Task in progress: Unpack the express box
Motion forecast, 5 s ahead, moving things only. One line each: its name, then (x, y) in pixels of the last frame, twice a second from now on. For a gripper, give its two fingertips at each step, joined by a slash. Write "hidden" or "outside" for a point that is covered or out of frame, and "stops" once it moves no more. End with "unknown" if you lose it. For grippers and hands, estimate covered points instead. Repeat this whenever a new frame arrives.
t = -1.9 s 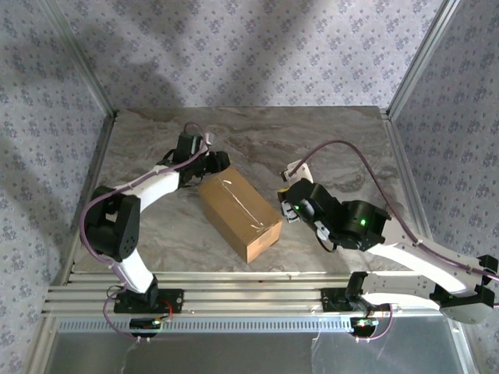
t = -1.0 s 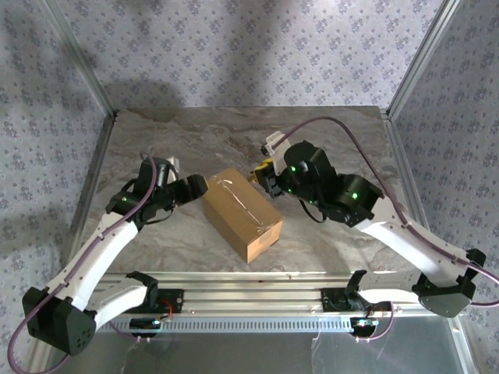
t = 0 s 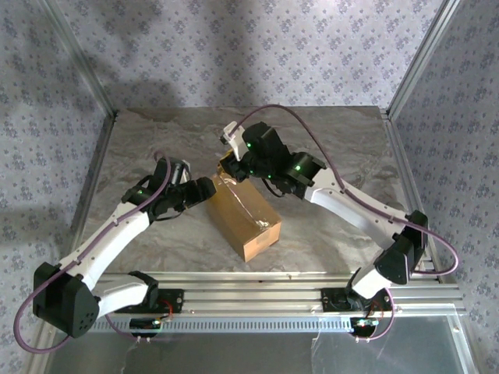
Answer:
robot's left gripper: (195, 199)/(212, 190) (195, 199)/(212, 190) (195, 199)/(212, 190) (194, 198)/(212, 189) (187, 184)/(207, 176) (190, 183)/(209, 175) (194, 180)/(213, 172) (197, 182)/(215, 174) stops

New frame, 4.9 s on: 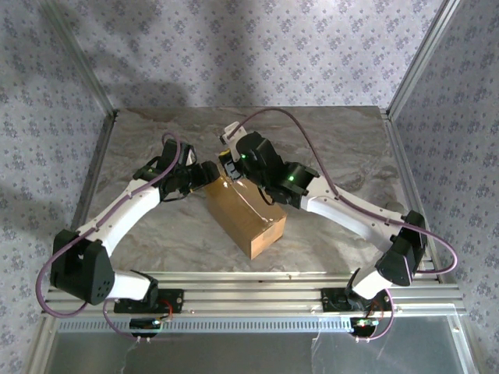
yellow utility knife: (225, 162) (228, 167) (228, 170) (227, 173) (226, 175) stops
robot's right gripper: (223, 154)/(229, 151) (227, 161)/(232, 158) (227, 169)/(232, 166) (226, 170)/(231, 166) (226, 170)/(231, 167) stops

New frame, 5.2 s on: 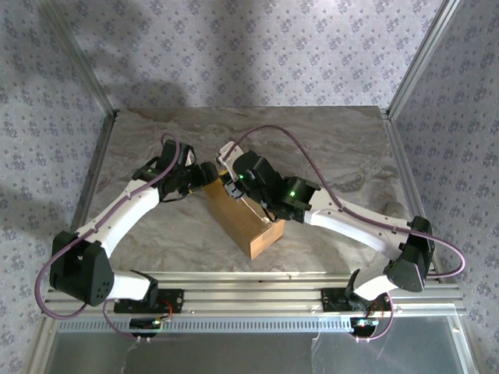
yellow utility knife: (226, 178) (226, 179) (225, 182) (223, 189) (223, 192) (223, 190) (224, 189) (224, 188) (223, 190) (226, 192) (231, 194)
robot's right gripper: (224, 173)/(229, 169) (225, 172)/(230, 168) (225, 175)/(230, 171) (223, 183)/(227, 178) (223, 186)/(227, 181) (223, 186)/(227, 181) (223, 188)/(227, 183) (219, 193)/(223, 188) (217, 197)/(220, 191) (223, 198)/(226, 193) (227, 199)/(230, 194)

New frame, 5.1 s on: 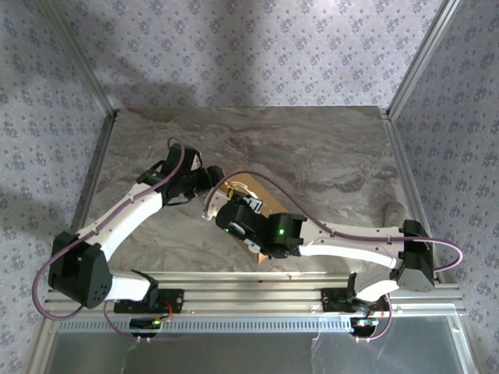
yellow utility knife: (232, 195) (236, 199) (246, 203) (251, 204) (254, 205) (255, 206) (260, 209) (272, 213) (283, 214) (293, 210) (298, 195)
robot's left gripper: (204, 188)/(221, 179) (204, 188)/(221, 179) (206, 188)/(223, 180) (205, 187)/(224, 181) (215, 179)/(235, 176) (216, 186)/(236, 183) (216, 188)/(236, 185) (217, 187)/(236, 184) (214, 186)/(234, 183) (207, 186)/(228, 184) (202, 195)/(223, 192)
robot's right gripper: (229, 200)/(232, 195) (232, 204)/(235, 199) (240, 207)/(244, 202) (245, 209)/(249, 204) (245, 208)/(249, 203) (246, 209)/(250, 204) (250, 212)/(254, 208) (262, 213)/(267, 208) (268, 212)/(273, 207) (275, 204)/(280, 200) (297, 181)/(302, 178)

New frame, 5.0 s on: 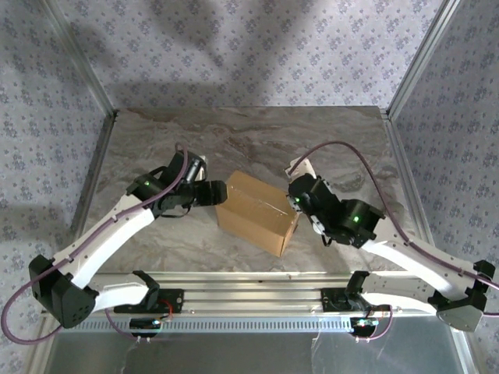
yellow utility knife: (298, 195) (289, 199) (279, 204) (269, 207) (257, 208) (251, 207) (250, 205) (250, 207) (253, 213) (255, 219) (255, 222)
robot's left gripper: (202, 196)/(223, 193) (207, 213)/(227, 209) (208, 199)/(229, 196) (215, 183)/(237, 182) (218, 186)/(239, 186) (216, 183)/(237, 183) stops
robot's right gripper: (297, 181)/(302, 178) (288, 201)/(293, 198) (283, 207)/(288, 204) (261, 205)/(267, 201) (253, 206)/(259, 202) (251, 203)/(256, 199) (251, 201)/(256, 197) (251, 203)/(256, 199) (252, 210)/(257, 206) (253, 214)/(258, 210) (257, 219)/(262, 215)

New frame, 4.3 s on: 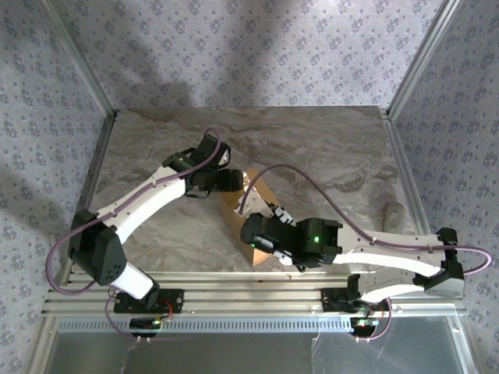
taped cardboard box: (252, 217) (251, 216) (251, 215) (250, 215) (249, 215) (249, 214) (242, 213) (241, 213) (240, 212) (244, 205) (250, 201)
yellow utility knife: (254, 217) (255, 220) (256, 223) (256, 227) (255, 232) (254, 237) (247, 244) (246, 244) (247, 240) (253, 226) (260, 218)
robot's left gripper: (217, 184)/(237, 183) (216, 183)/(236, 182) (216, 183)/(236, 181) (216, 184)/(236, 181) (217, 184)/(236, 180) (217, 184)/(236, 179) (216, 183)/(234, 177) (215, 183)/(234, 176) (200, 174)/(221, 166) (200, 225)/(215, 220) (218, 230)/(233, 225)
robot's right gripper: (253, 213)/(258, 208) (256, 218)/(261, 214) (257, 219)/(262, 215) (258, 222)/(264, 218) (257, 226)/(263, 222) (256, 230)/(262, 227) (249, 238)/(255, 235) (248, 238)/(254, 235) (249, 235)/(255, 232) (254, 224)/(260, 221) (260, 216)/(266, 213)

